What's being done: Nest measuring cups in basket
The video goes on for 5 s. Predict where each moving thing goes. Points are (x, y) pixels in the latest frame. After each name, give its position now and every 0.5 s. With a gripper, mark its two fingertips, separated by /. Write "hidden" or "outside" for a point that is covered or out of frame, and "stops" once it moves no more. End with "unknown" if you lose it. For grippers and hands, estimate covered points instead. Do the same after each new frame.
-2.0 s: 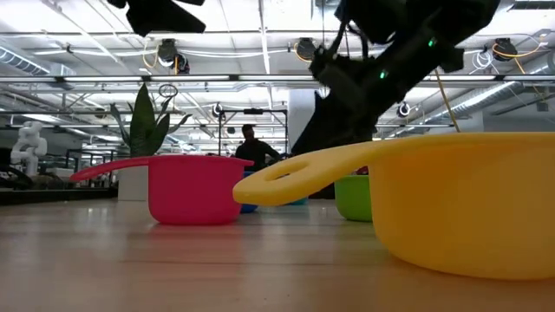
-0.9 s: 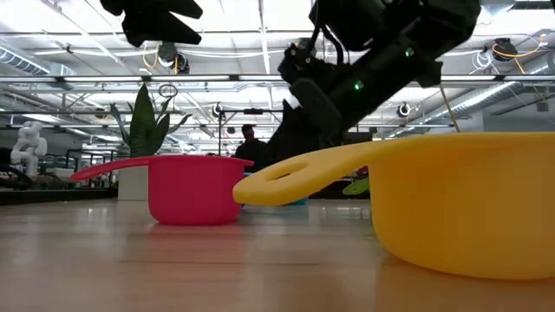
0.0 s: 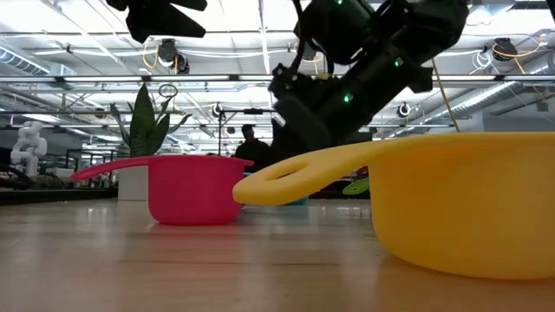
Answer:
blue measuring cup: (229, 189) (229, 189) (232, 174) (237, 140) (236, 125) (229, 114) (218, 80) (207, 46) (207, 50) (209, 57) (211, 65)
robot's left gripper: (207, 34)/(209, 9) (208, 35)/(210, 12) (208, 36)/(210, 13) (208, 36)/(210, 12) (208, 36)/(210, 12) (208, 37)/(210, 14) (212, 26)/outside (233, 27)/outside (231, 22)/outside (219, 42)/(204, 16) (217, 77)/(212, 62)
robot's right gripper: (257, 198)/(274, 195) (259, 199)/(271, 197) (261, 184)/(268, 183) (278, 121)/(283, 125) (280, 115)/(283, 119) (285, 104)/(284, 108) (279, 64)/(273, 66) (280, 46)/(272, 50) (280, 55)/(274, 60) (281, 56)/(274, 62) (275, 64)/(272, 69)

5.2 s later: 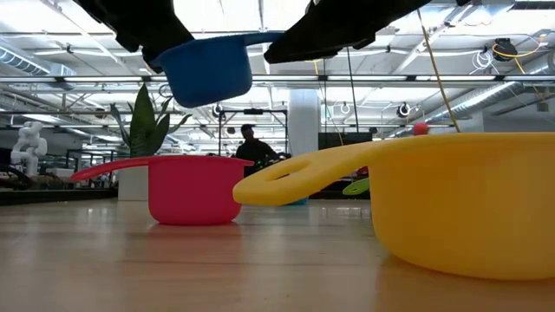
blue measuring cup: (212, 68) (214, 73) (202, 22) (217, 19) (236, 28) (241, 29) (245, 29) (252, 26) (260, 21) (265, 19) (260, 26)
robot's left gripper: (215, 81)/(213, 70) (217, 71)/(217, 70) (191, 12)/(191, 12) outside (218, 22)/(219, 22) (226, 18)/(226, 18) (229, 16)/(229, 16) (230, 18)/(231, 18) (235, 14)/(235, 14) outside outside
robot's right gripper: (274, 64)/(271, 68) (268, 45)/(266, 53) outside/(307, 18) outside/(271, 7) (257, 7)/(277, 20) (257, 31)/(277, 41) (262, 36)/(276, 42) (263, 15)/(280, 25) outside outside outside

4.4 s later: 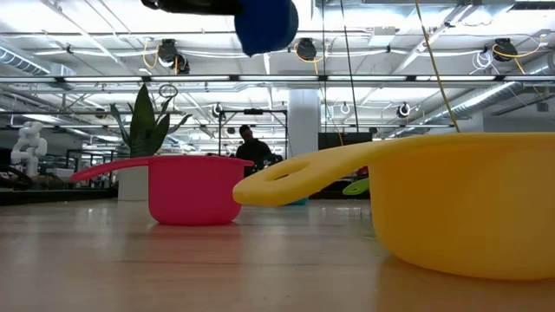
blue measuring cup: (266, 17) (261, 25) (255, 32) (250, 40) (245, 44) (241, 39) (235, 30) (230, 20) (236, 12) (243, 8) (266, 5)
robot's left gripper: (236, 5)/(243, 4) outside outside outside outside outside outside outside outside outside outside
robot's right gripper: outside outside outside outside (271, 0)/(271, 0) (264, 12)/(264, 13) (272, 9)/(278, 25) outside (258, 6)/(268, 3) (263, 7)/(264, 6) (284, 4)/(284, 4)

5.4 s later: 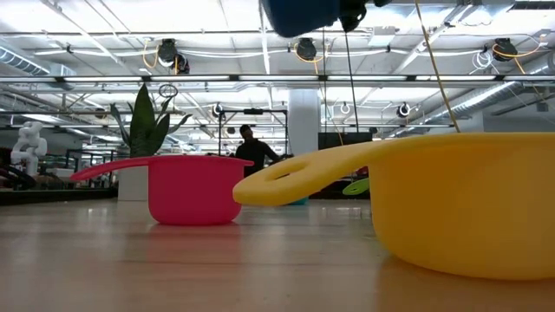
blue measuring cup: (297, 2) (324, 0) (331, 0) hidden (362, 0) (365, 0) (367, 0) (371, 0) (374, 0) (376, 0) (368, 0)
robot's right gripper: (296, 15)/(296, 15) (308, 13)/(308, 13) (326, 7)/(326, 8) outside (347, 1)/(346, 2) (351, 15)/(350, 16) (348, 17)/(347, 18) (354, 12)/(353, 13) (354, 12)/(353, 12) (359, 9)/(358, 10) (355, 9)/(350, 15)

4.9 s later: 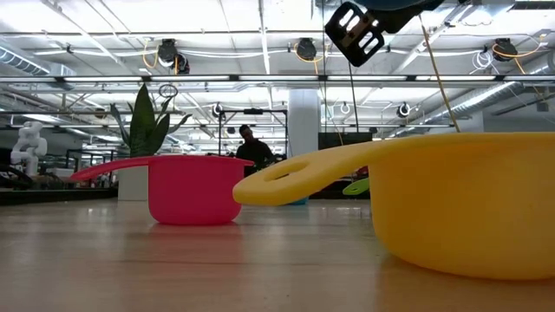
blue measuring cup: (380, 0) (334, 0) (213, 12) (193, 73) (196, 113) (203, 121) (203, 137) (204, 157) (199, 173) (197, 179) (198, 179)
pink measuring cup: (186, 187) (186, 187) (186, 187) (186, 187) (193, 184) (195, 187) stops
robot's left gripper: outside outside outside (128, 16)/(128, 16) (140, 63)/(139, 64) (151, 76)/(149, 80) (153, 78)/(136, 99) (154, 117)/(127, 138) (147, 105)/(129, 106) (135, 116)/(115, 110) (142, 138)/(113, 136)
robot's right gripper: (359, 9)/(358, 10) (340, 8)/(324, 34) outside/(343, 11) outside/(345, 4) outside/(345, 4) outside/(346, 5) outside/(346, 5) outside/(347, 7) (361, 7)/(348, 25) outside/(341, 14) outside/(342, 14)

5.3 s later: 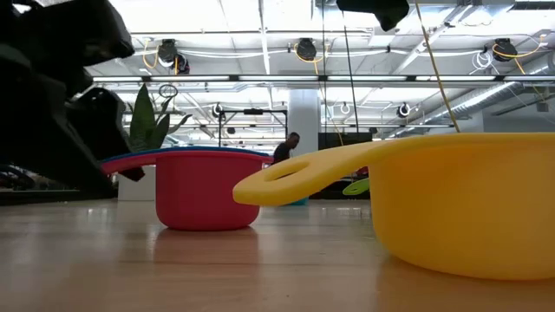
blue measuring cup: (199, 179) (206, 175) (197, 166) (204, 169) (227, 134) (232, 141) (228, 165) (225, 175) (189, 168) (128, 155) (130, 178)
pink measuring cup: (199, 187) (205, 181) (194, 168) (202, 172) (226, 135) (231, 143) (225, 169) (223, 180) (187, 173) (127, 159) (130, 185)
robot's left gripper: (146, 179)/(117, 194) (148, 191)/(138, 196) (152, 193)/(147, 197) (156, 189)/(155, 190) (185, 148)/(185, 149) (192, 124)/(192, 125) (190, 133)/(190, 140) (181, 128)/(178, 155) (160, 92)/(156, 124) (115, 87)/(92, 93) (106, 115)/(85, 123)
robot's right gripper: outside/(342, 15) outside/(343, 16) outside/(342, 16) outside/(342, 16) outside/(342, 15) outside/(343, 10) outside/(344, 12) outside/(346, 15) (361, 2)/(349, 21) stops

